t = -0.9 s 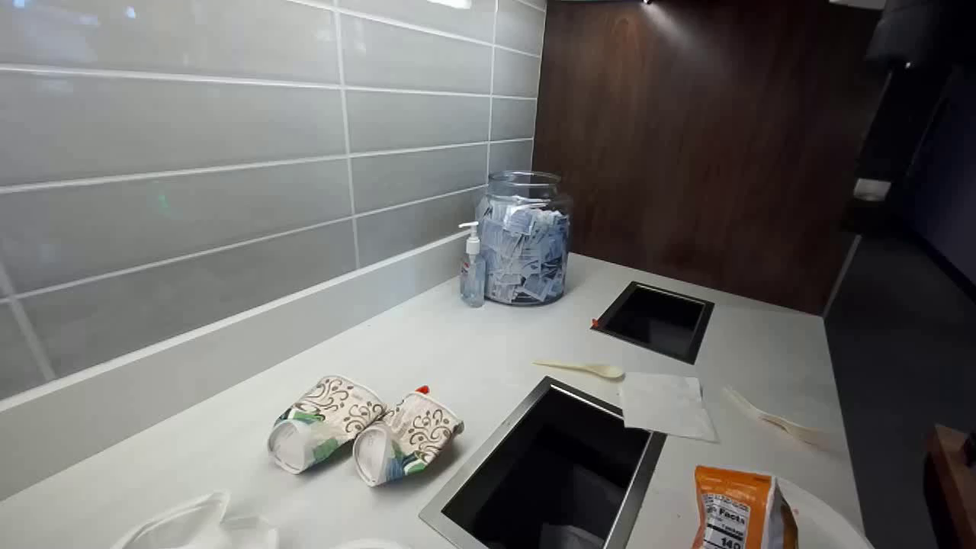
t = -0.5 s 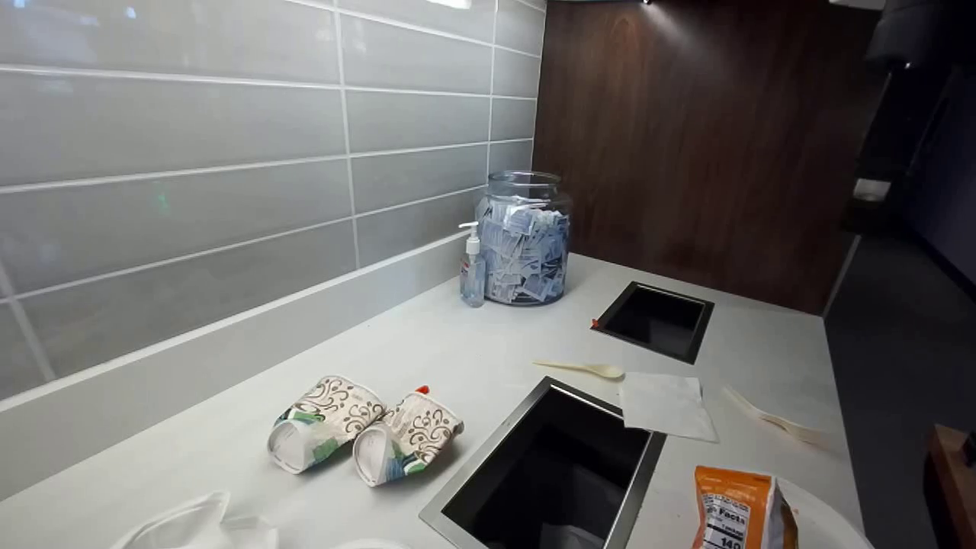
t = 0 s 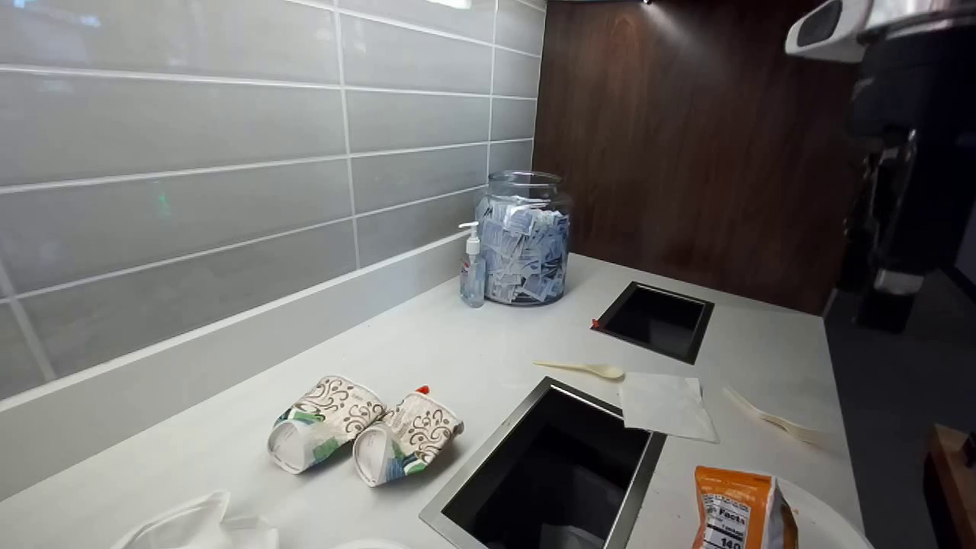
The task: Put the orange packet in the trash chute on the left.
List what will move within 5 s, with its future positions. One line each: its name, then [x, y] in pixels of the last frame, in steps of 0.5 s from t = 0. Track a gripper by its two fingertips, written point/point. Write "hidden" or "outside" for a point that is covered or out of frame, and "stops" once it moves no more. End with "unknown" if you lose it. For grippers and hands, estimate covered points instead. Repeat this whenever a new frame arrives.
orange snack packet: [744, 528] [744, 528] [744, 528] [744, 528] [744, 528] [744, 528] [746, 530] [744, 531] [737, 528] [695, 478] [658, 408]
gripper: [847, 294]/[871, 330] [808, 367]/[853, 435] [803, 365]/[833, 428] [780, 396]/[770, 458] [764, 417]/[753, 482] [754, 454]/[749, 527] [762, 487]/outside [764, 528]/outside [761, 546]/[761, 547] [733, 514]/[733, 515] [686, 408]/[686, 409]

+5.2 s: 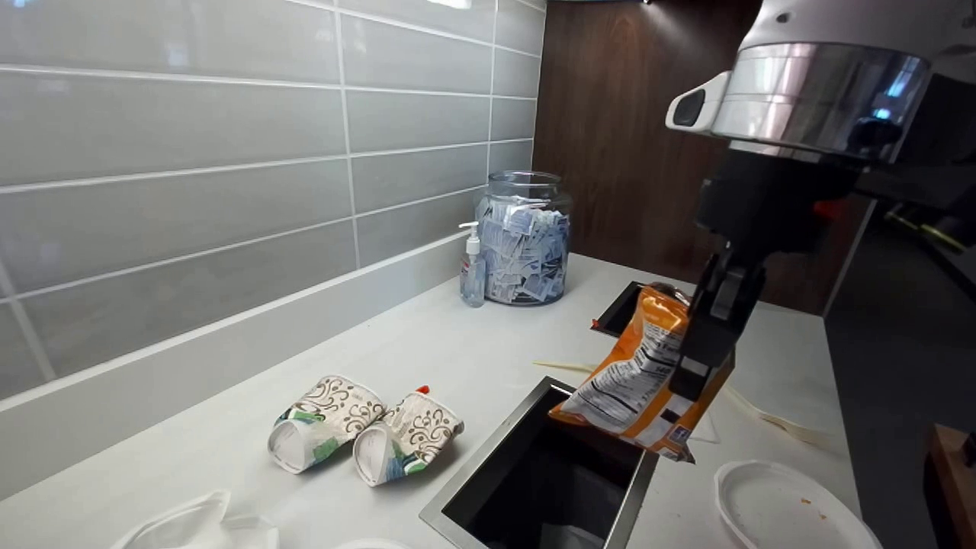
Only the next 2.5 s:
orange snack packet: [647, 380] [638, 365] [608, 352] [589, 352] [567, 438] [544, 529]
gripper: [682, 392]/[682, 392] [676, 376]/[676, 376] [639, 359]/[639, 360] [616, 358]/[616, 358] [605, 347]/[591, 361] [611, 326]/[577, 354]

